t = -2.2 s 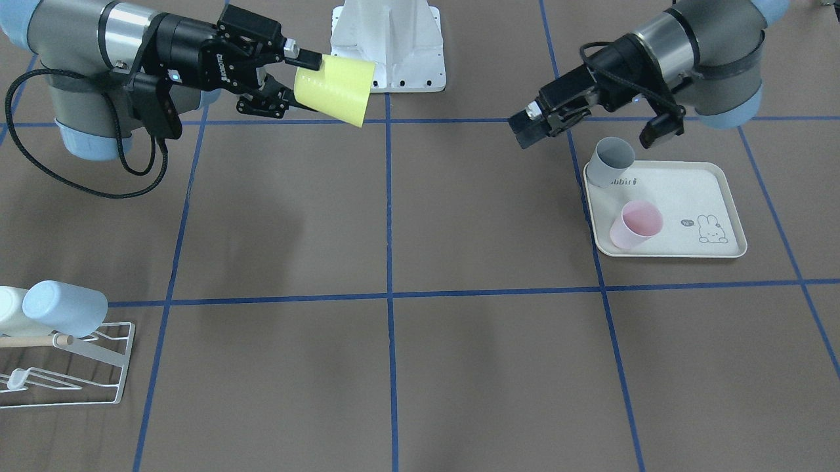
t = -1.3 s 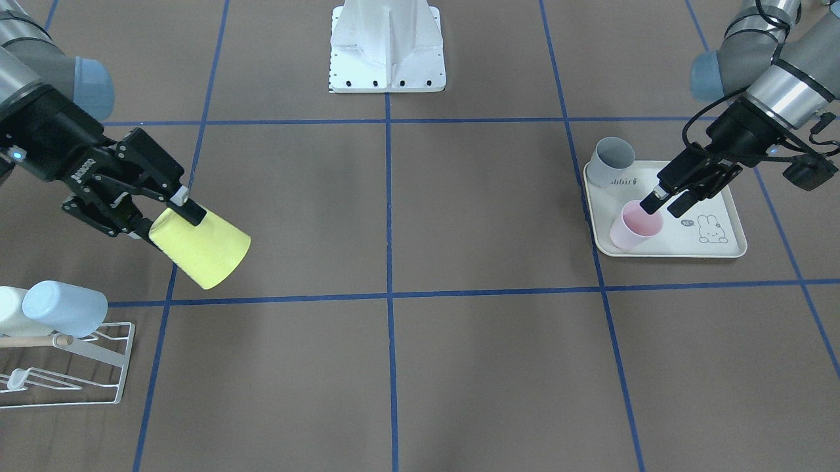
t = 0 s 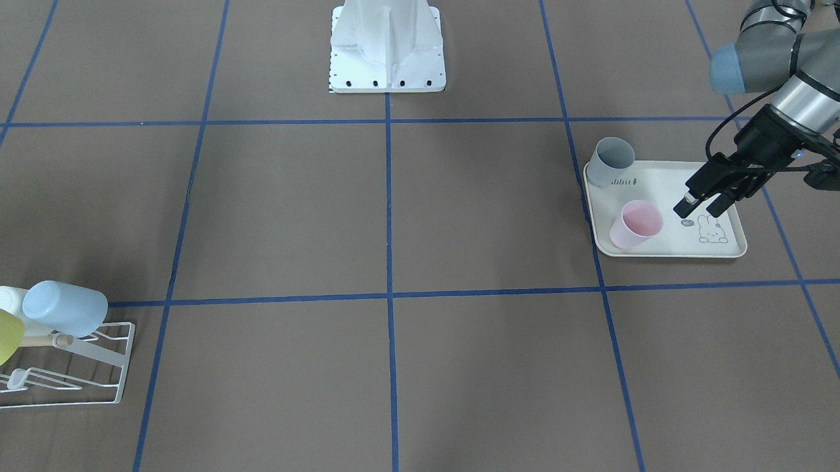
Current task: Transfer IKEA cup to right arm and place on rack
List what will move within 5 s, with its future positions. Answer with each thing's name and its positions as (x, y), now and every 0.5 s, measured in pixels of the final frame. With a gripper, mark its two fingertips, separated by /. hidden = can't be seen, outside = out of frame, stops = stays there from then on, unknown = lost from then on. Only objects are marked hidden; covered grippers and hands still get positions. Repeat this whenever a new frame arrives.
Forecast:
yellow cup: (0, 336) (0, 365) (2, 386) (10, 382) (18, 379) (25, 383) (31, 388) (37, 392) stops
robot's left gripper: (710, 215)/(680, 214) (711, 213)/(681, 213) (713, 208)/(683, 208) (714, 204)/(684, 204) (714, 204)/(684, 203) (714, 204)/(684, 203) (719, 201)/(689, 202) (728, 184)/(696, 188) (704, 152)/(670, 158) (666, 137)/(631, 145) (650, 144)/(616, 153)
robot's right gripper: outside outside outside (8, 372)/outside (11, 370)/outside (21, 368)/outside (29, 368)/outside (28, 368)/outside (30, 358)/outside (29, 348)/outside (29, 346)/outside

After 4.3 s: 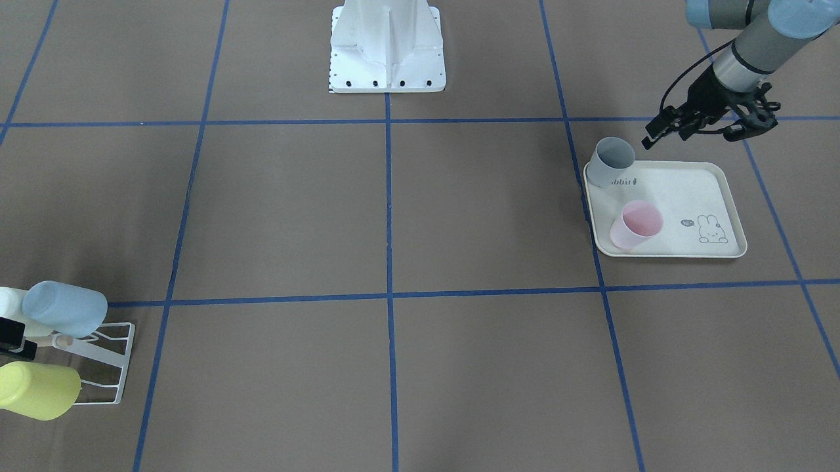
grey cup: (610, 161) (610, 161) (610, 161) (609, 151) (608, 137) (532, 134) (456, 132) (406, 113) (402, 85) (398, 57) (393, 35)
robot's left gripper: (680, 139)/(646, 146) (656, 140)/(621, 149) (644, 149)/(616, 157) (623, 154)/(622, 154) (624, 133)/(624, 134) (566, 136)/(565, 135) (479, 132)/(478, 132) (426, 114)/(425, 114) (417, 91)/(417, 91) (418, 54)/(418, 53) (407, 34)/(407, 34)
robot's right gripper: (29, 351)/outside (29, 347)/outside (29, 346)/outside (31, 346)/outside (69, 336)/(1, 353) (170, 288)/(109, 302) (235, 221)/(194, 242) (276, 142)/(249, 177) (316, 72)/(310, 117) (336, 31)/(339, 82) (338, 14)/(348, 68)

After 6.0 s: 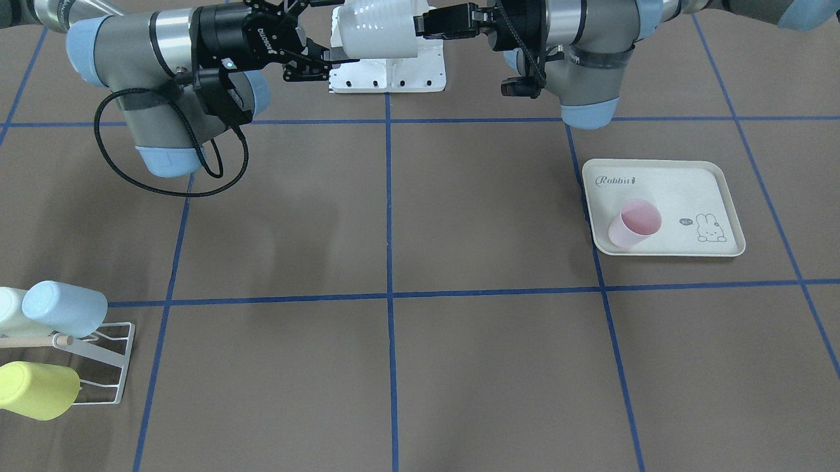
grey cup: (378, 28) (371, 25) (368, 24) (366, 23) (364, 22) (314, 90) (277, 140) hidden hidden hidden hidden
robot's left gripper: (392, 28)/(393, 28) (387, 25)/(387, 25) (385, 27)/(385, 26) (387, 28)/(389, 22) (404, 42)/(409, 32) (456, 92)/(464, 81) (510, 153)/(503, 143) (583, 206)/(563, 201) (643, 235)/(613, 236) (669, 239)/(637, 241) (680, 238)/(649, 240)
robot's right gripper: outside/(360, 53) outside/(361, 51) (355, 2)/(364, 43) (351, 5)/(360, 44) outside/(352, 40) (302, 27)/(313, 69) (239, 140)/(231, 176) (35, 226)/(9, 255) outside outside outside

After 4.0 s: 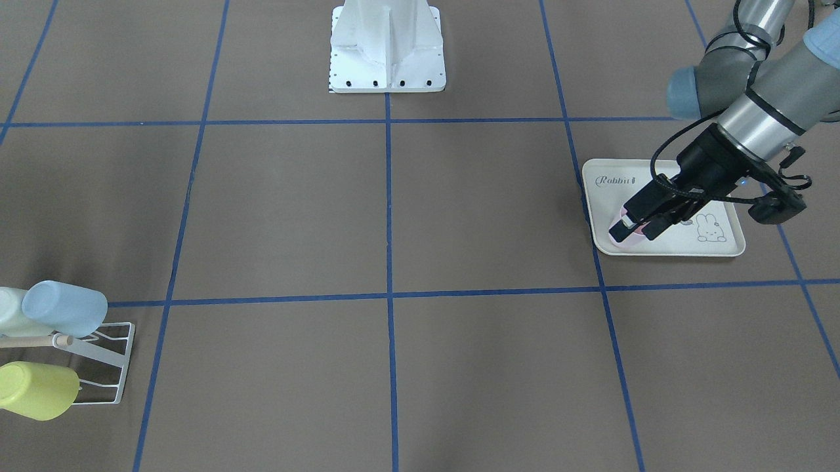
robot's left gripper: (644, 236)/(614, 236) (669, 239)/(638, 241) (681, 238)/(649, 240) (682, 237)/(651, 238) (682, 235)/(650, 237) (681, 231)/(650, 231) (681, 228)/(650, 229) (681, 228)/(650, 229) (682, 228)/(651, 229) (700, 226)/(666, 227) (717, 221)/(681, 225)

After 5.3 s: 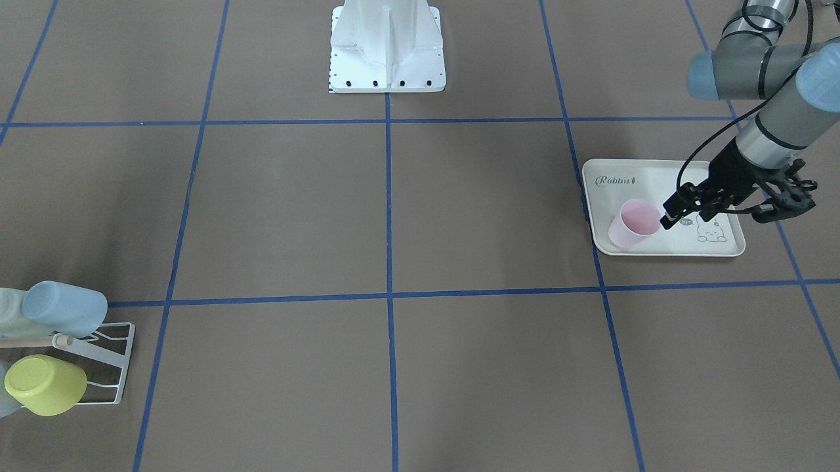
pink cup: (635, 224) (635, 224) (635, 224) (625, 219) (610, 212) (596, 206) (541, 176) (478, 143) (436, 103) (413, 58) (401, 33)
robot's left gripper: (702, 218)/(666, 225) (685, 201)/(647, 206) (678, 207)/(644, 212) (666, 213)/(643, 217) (649, 211)/(648, 211) (628, 197)/(627, 197) (540, 181)/(539, 181) (480, 145)/(480, 144) (452, 91)/(452, 91) (427, 43)/(426, 43) (426, 27)/(426, 27)
robot's right gripper: outside outside outside (32, 250)/outside (108, 224)/(48, 237) (193, 209)/(137, 221) (277, 178)/(232, 192) (314, 126)/(286, 153) (315, 71)/(311, 115) (346, 15)/(350, 72) outside/(367, 56)

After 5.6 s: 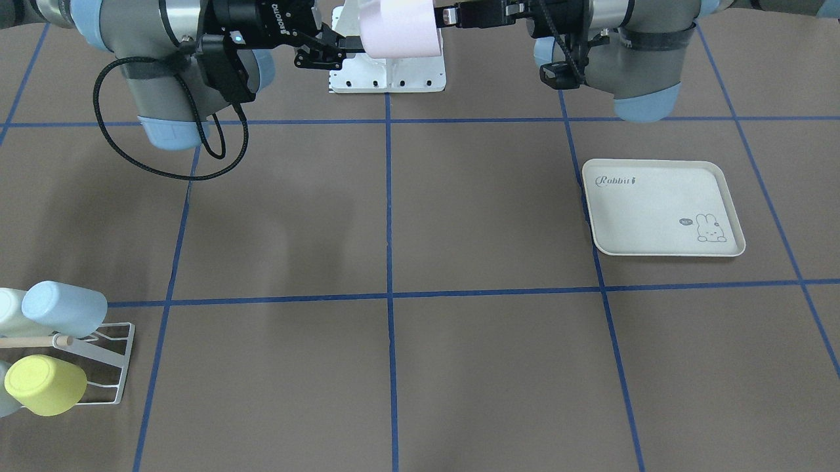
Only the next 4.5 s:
pink cup: (399, 25) (396, 20) (392, 16) (392, 15) (392, 14) (395, 13) (398, 12) (392, 7) (328, 58) (260, 113)
robot's left gripper: (423, 20)/(423, 20) (420, 15)/(420, 15) (417, 9)/(417, 9) (415, 8)/(415, 8) (415, 8)/(415, 8) (414, 8)/(414, 8) (413, 7)/(413, 7) (426, 4)/(429, 5) (466, 49)/(475, 47) (501, 110)/(511, 109)
robot's right gripper: outside/(376, 45) outside/(380, 43) outside/(381, 41) outside/(382, 39) outside/(380, 35) outside/(383, 27) outside/(382, 26) outside/(378, 22) outside/(352, 27) (232, 91)/(237, 122)

